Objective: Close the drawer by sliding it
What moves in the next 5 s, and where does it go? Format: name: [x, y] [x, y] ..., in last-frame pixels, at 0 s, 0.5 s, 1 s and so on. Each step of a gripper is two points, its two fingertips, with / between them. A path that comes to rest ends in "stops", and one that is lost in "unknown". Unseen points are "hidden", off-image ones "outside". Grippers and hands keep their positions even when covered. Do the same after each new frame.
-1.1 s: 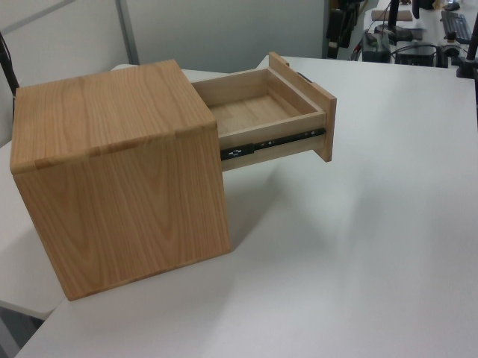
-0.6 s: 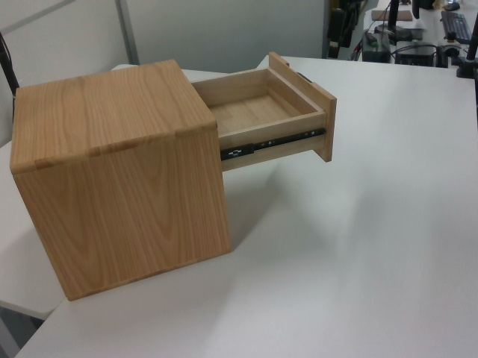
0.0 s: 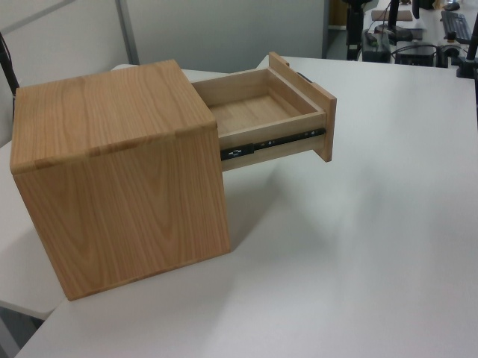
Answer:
wooden drawer with black handle: [255, 115] [255, 115] [255, 115] [255, 115] [243, 117] [226, 121] [210, 124] [189, 128] [170, 133] [156, 136] [144, 138]
gripper: [351, 47]/[352, 61] [349, 54]/[355, 65] [345, 80]/[345, 80] [324, 90]/[324, 91] [303, 89]/[303, 89] [292, 94]/[292, 94] [277, 104]/[277, 104] [256, 111]/[256, 111] [238, 114]/[238, 114] [222, 111]/[222, 111] [212, 111]/[212, 111]

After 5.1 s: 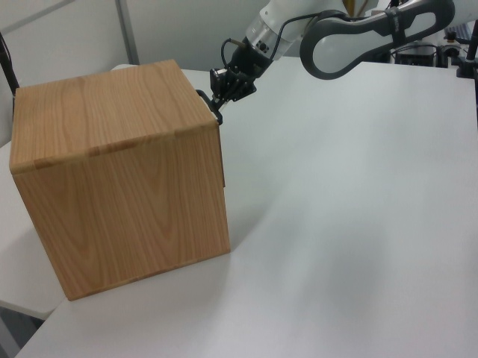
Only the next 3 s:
gripper: [211, 111]/[211, 111] [209, 110]/[208, 110] [233, 104]/[233, 104] [307, 71]/[307, 71] [349, 61]/[348, 62] [356, 46]/[351, 51] [356, 33]/[343, 44]

